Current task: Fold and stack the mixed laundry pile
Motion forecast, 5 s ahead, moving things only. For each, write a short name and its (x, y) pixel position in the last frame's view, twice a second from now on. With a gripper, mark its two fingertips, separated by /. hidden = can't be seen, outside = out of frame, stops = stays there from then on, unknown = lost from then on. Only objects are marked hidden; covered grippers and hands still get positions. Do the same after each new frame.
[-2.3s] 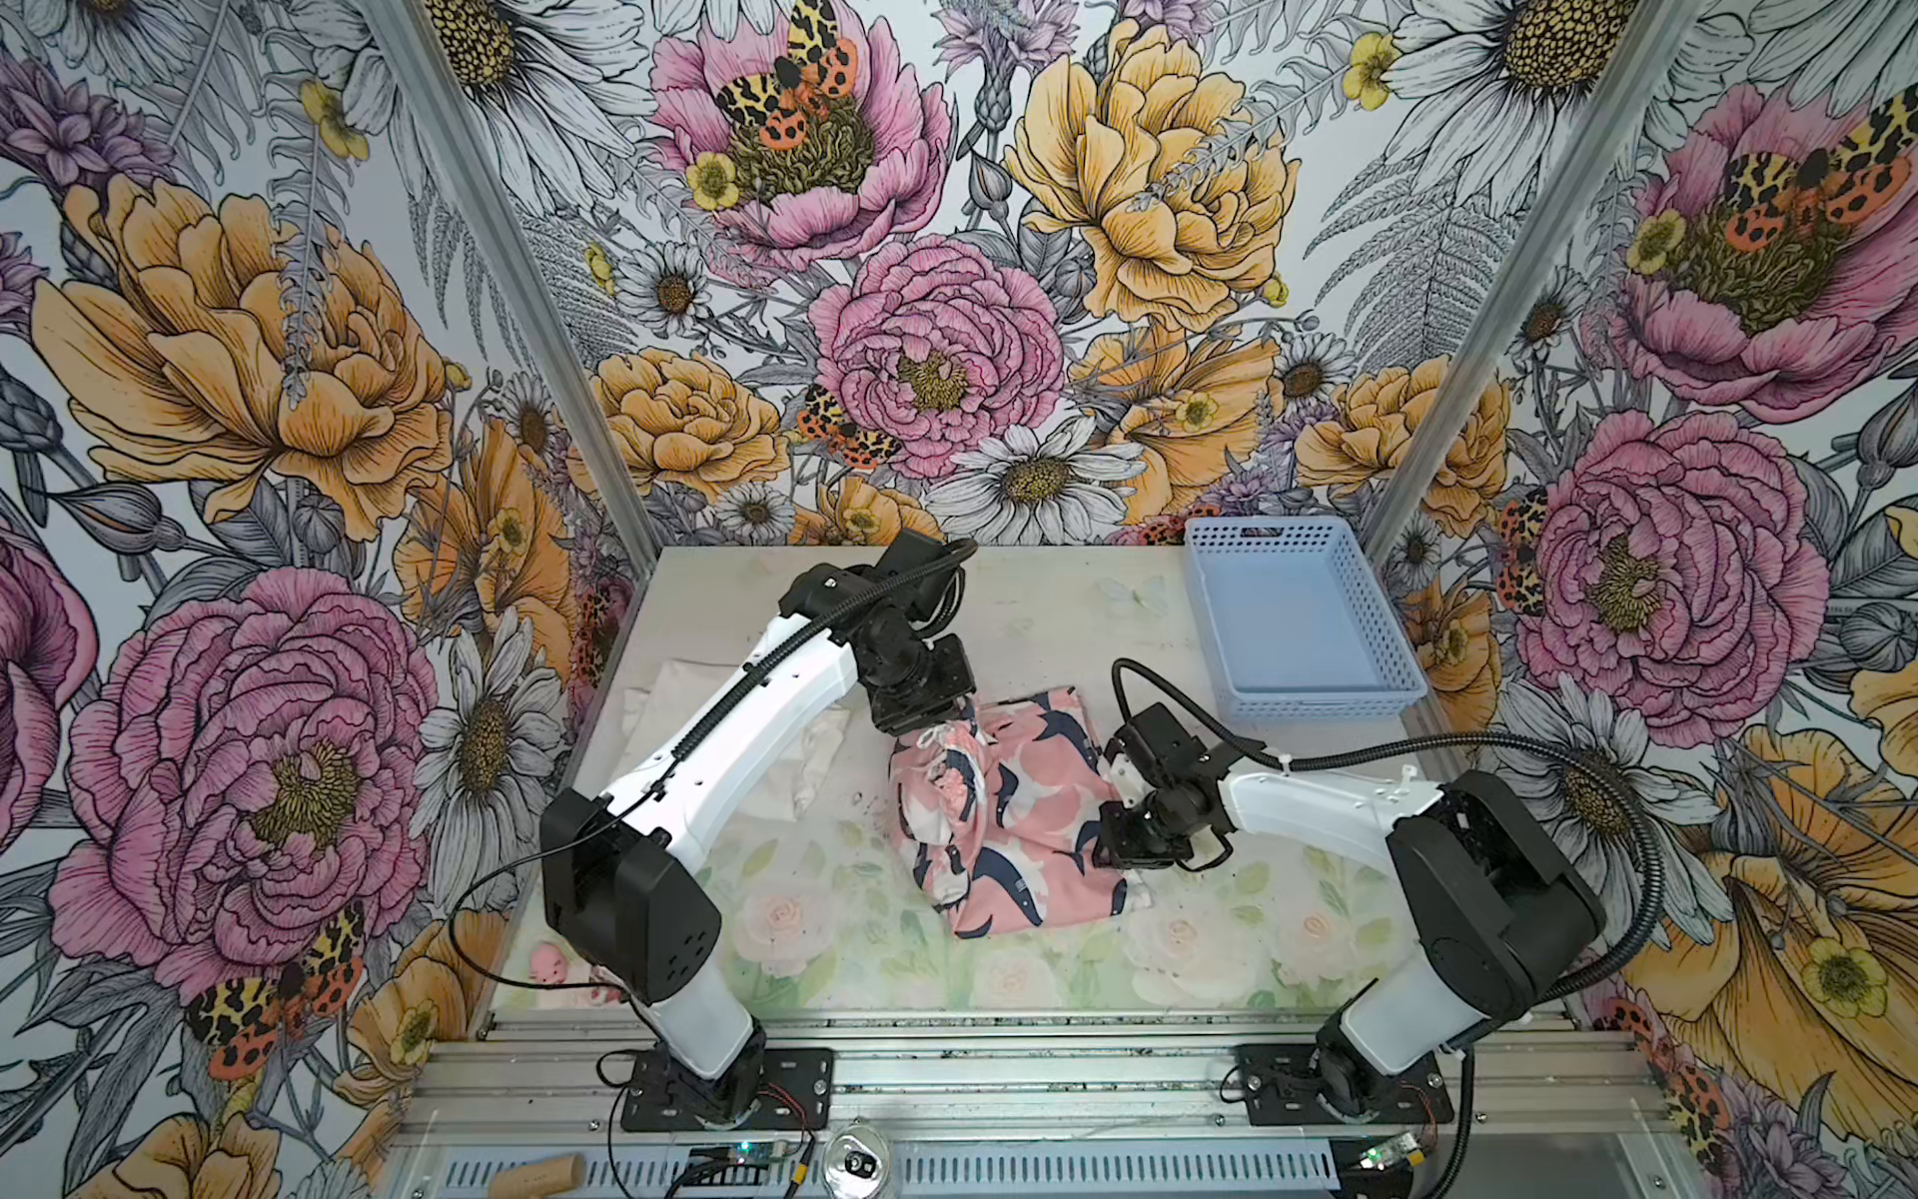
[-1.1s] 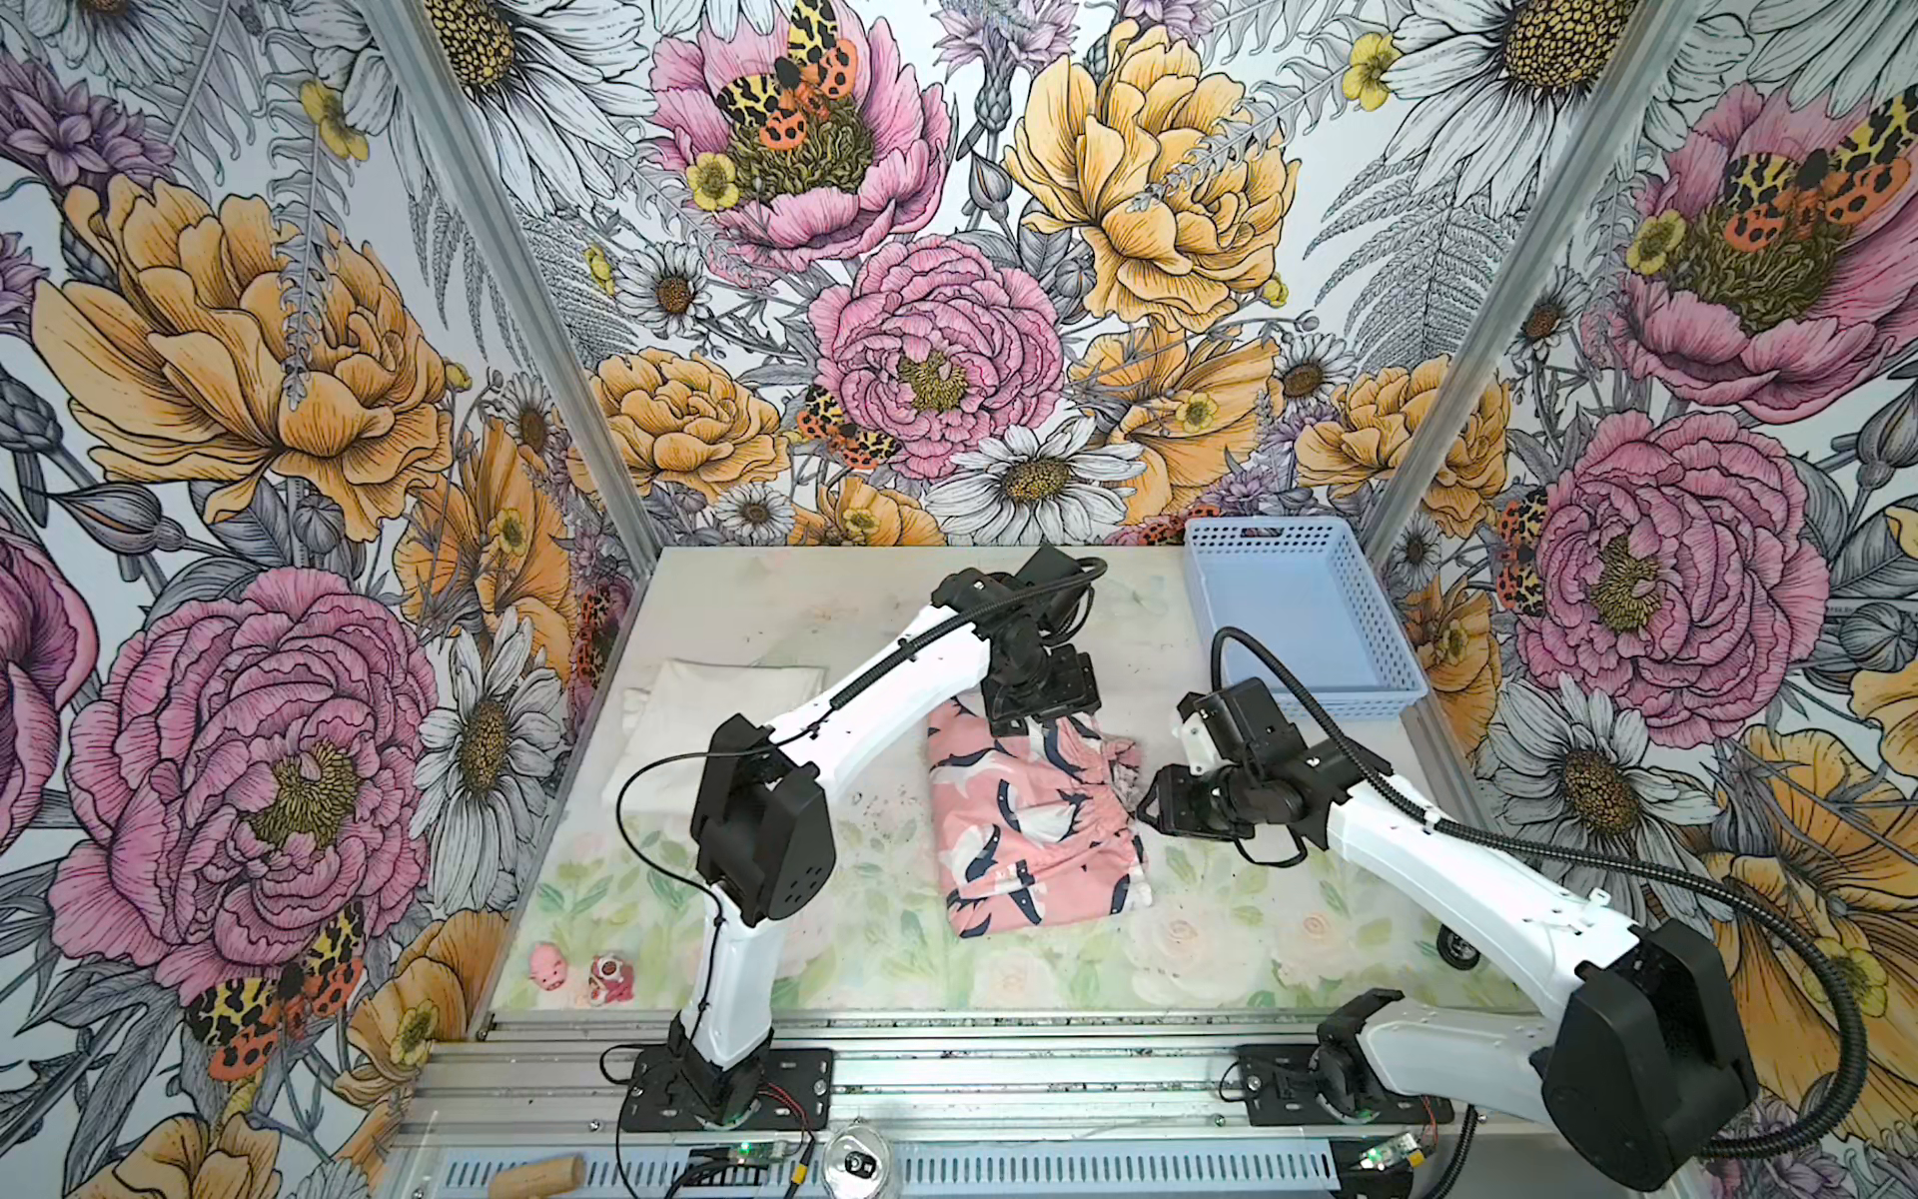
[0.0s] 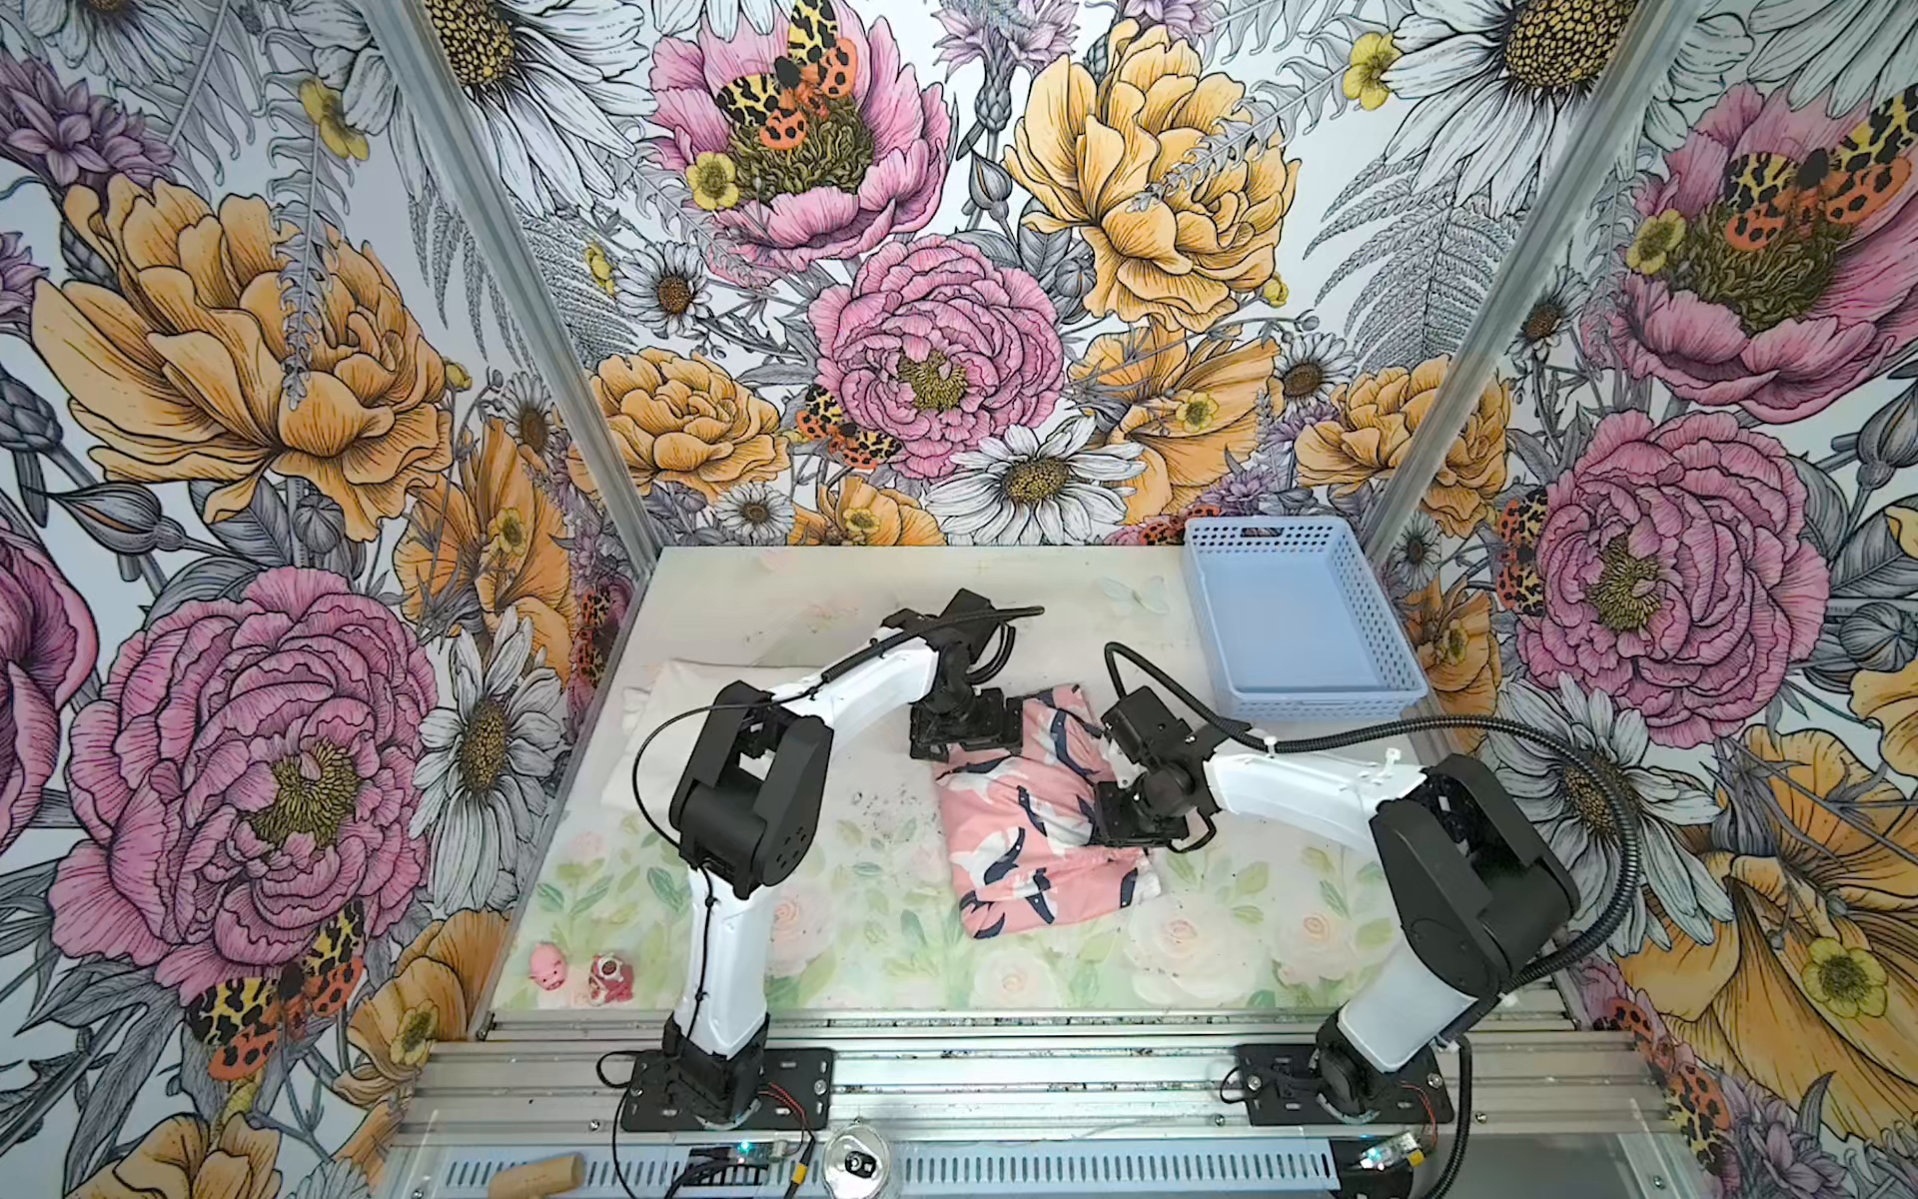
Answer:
pink patterned garment: (1040, 809) (1042, 784) (1027, 773) (1016, 776) (1015, 774) (1012, 763) (1008, 752) (1002, 740) stops
left gripper: (941, 761)/(1007, 752) (944, 784)/(958, 782) (938, 778)/(975, 765) (951, 714)/(999, 701) (961, 705)/(976, 705) (946, 694)/(961, 694) (930, 684)/(945, 684) (914, 677)/(929, 677) (905, 681)/(919, 672) (905, 695)/(914, 653) (941, 738)/(944, 699)
right gripper: (1094, 836)/(1094, 803) (1090, 762)/(1090, 747) (1075, 714)/(1075, 691) (1085, 725)/(1085, 699) (1080, 727)/(1080, 712) (1072, 712)/(1072, 697) (1068, 697)/(1068, 682) (1065, 681)/(1065, 666) (1056, 673)/(1057, 653) (1073, 701)/(1076, 662) (1055, 740)/(1058, 704)

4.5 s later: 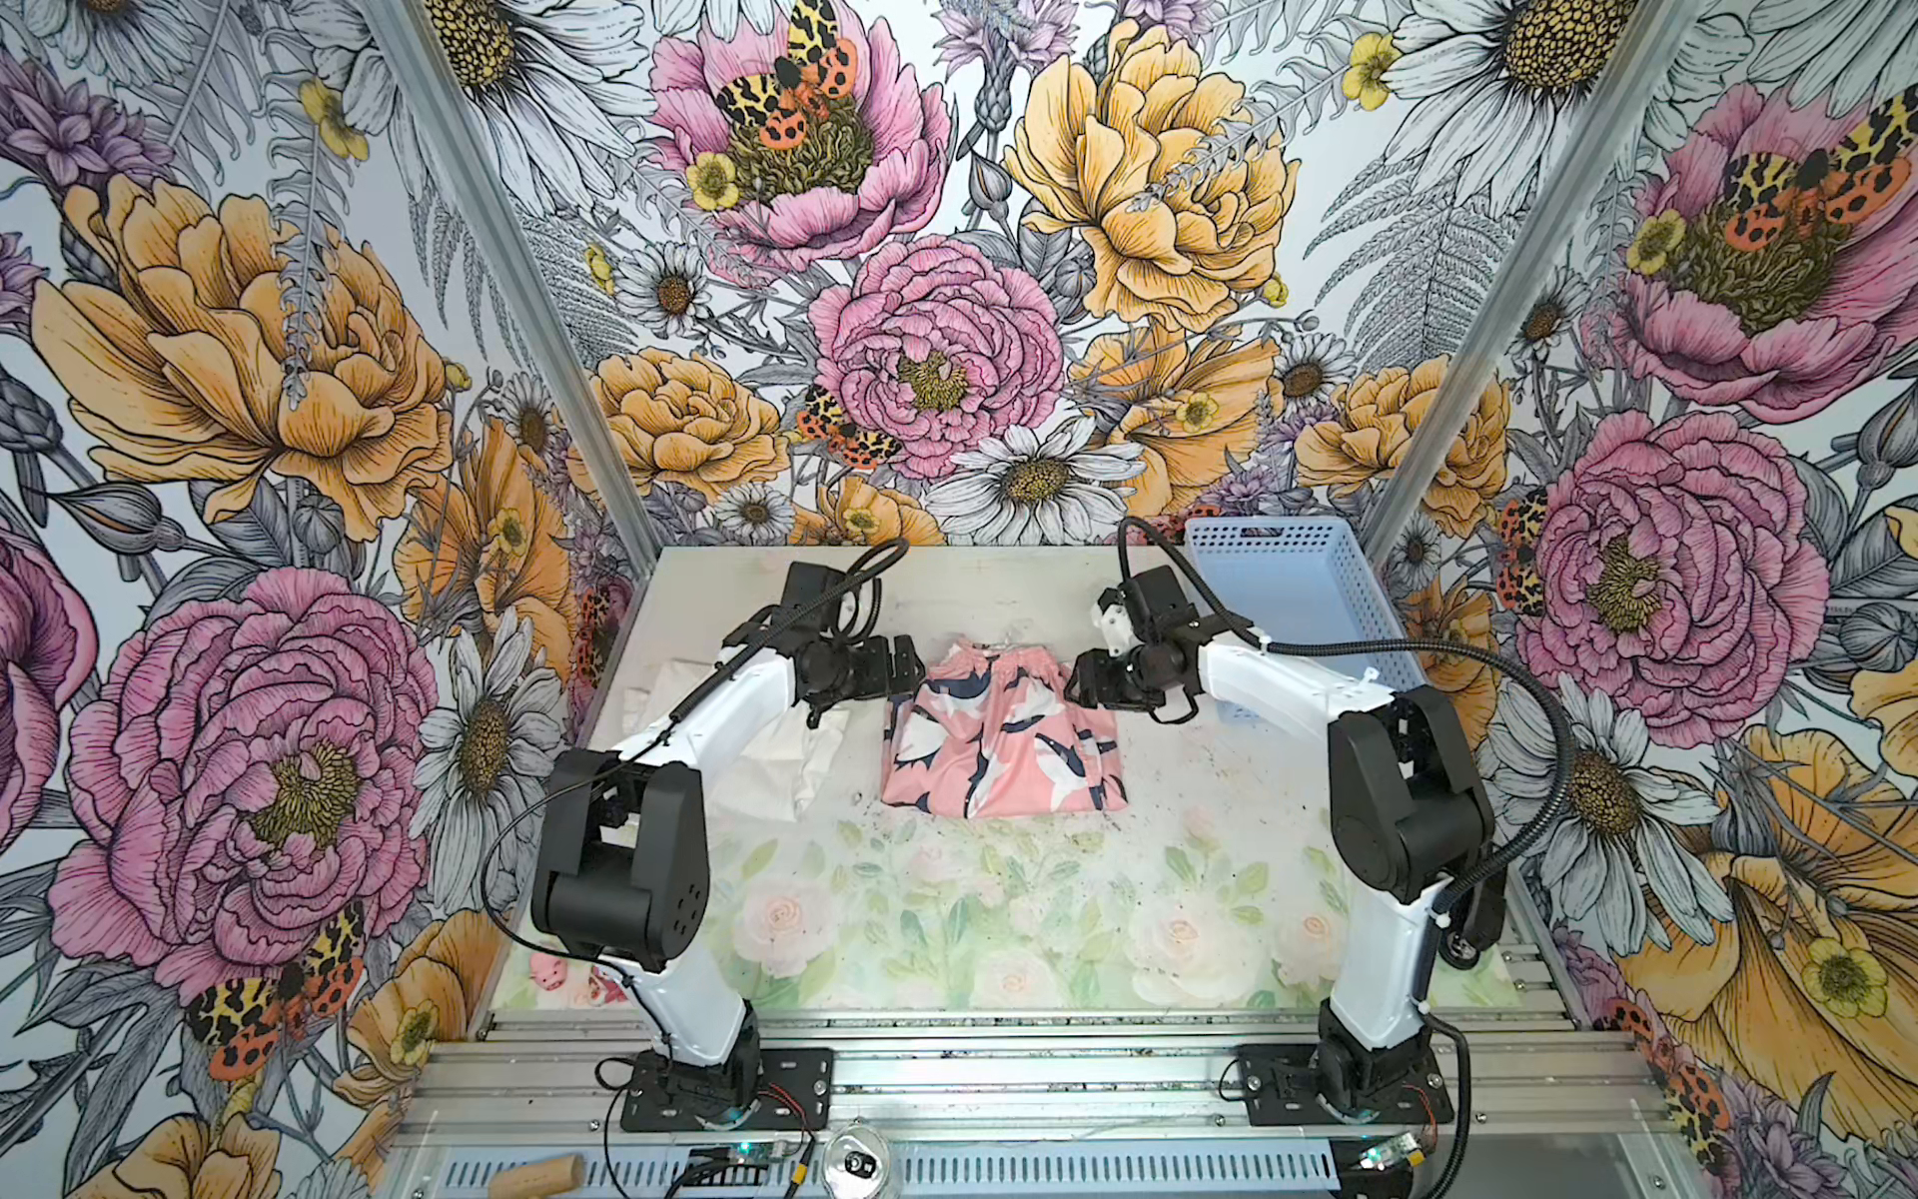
pink patterned garment: (1004, 731) (1004, 731) (1004, 731) (1004, 731) (999, 730) (994, 729) (984, 726) (907, 696) (759, 705) (719, 720) (711, 726)
left gripper: (905, 695)/(914, 653) (941, 738)/(944, 699) (934, 740)/(937, 705) (926, 734)/(926, 716) (919, 733)/(920, 717) (912, 732)/(914, 718) (901, 727)/(903, 715) (827, 672)/(830, 660) (693, 679)/(696, 667) (653, 704)/(661, 692) (685, 716)/(693, 690)
right gripper: (1073, 701)/(1076, 662) (1055, 740)/(1058, 704) (1058, 737)/(1061, 705) (1064, 725)/(1064, 708) (1065, 726)/(1065, 710) (1066, 727)/(1066, 712) (1063, 727)/(1063, 712) (994, 702)/(994, 690) (845, 708)/(845, 696) (800, 721)/(800, 709) (872, 722)/(865, 700)

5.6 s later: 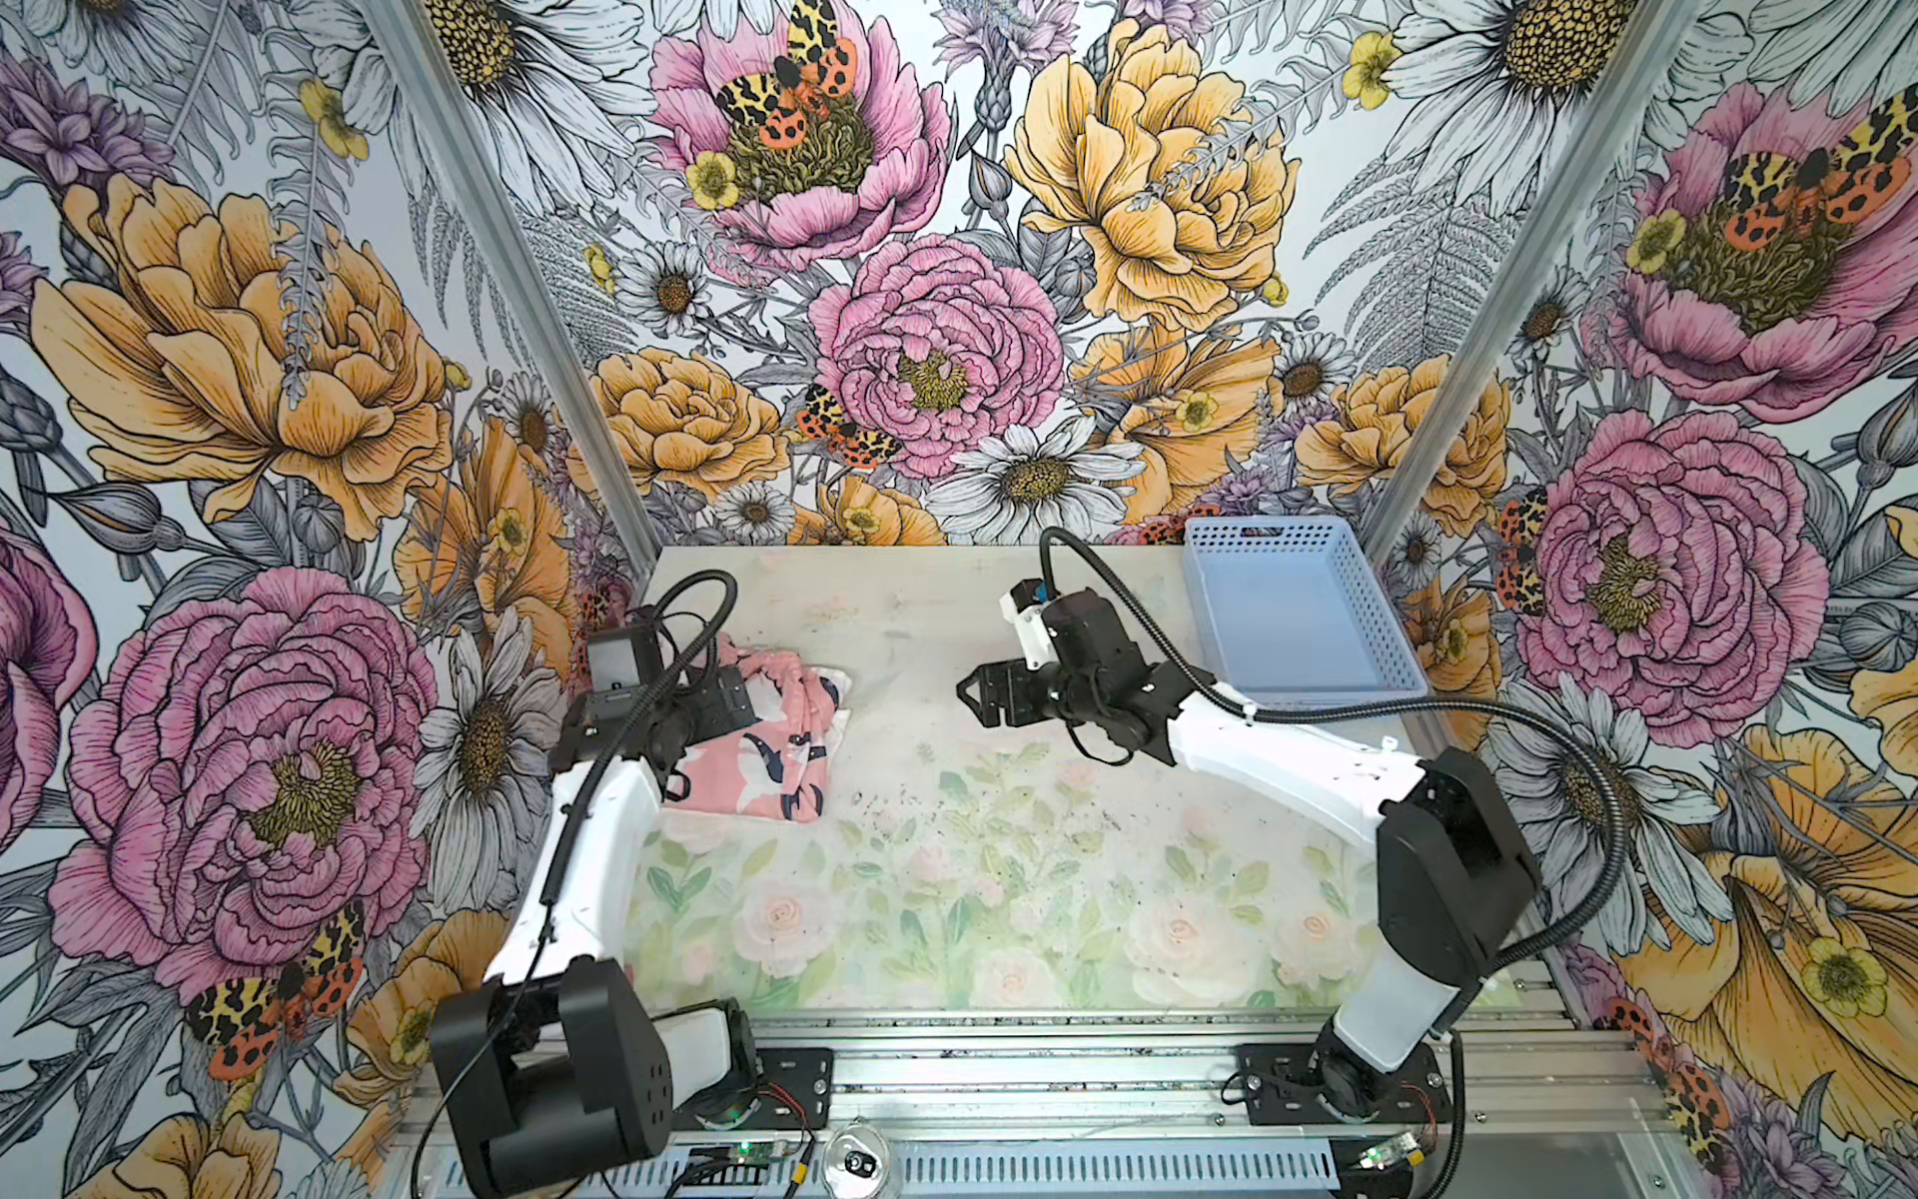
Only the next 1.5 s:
left gripper: (737, 728)/(743, 683) (792, 765)/(792, 718) (764, 767)/(803, 743) (764, 761)/(806, 740)
right gripper: (980, 722)/(962, 686) (1165, 730)/(1162, 682) (1238, 755)/(1235, 711) (1238, 755)/(1238, 713)

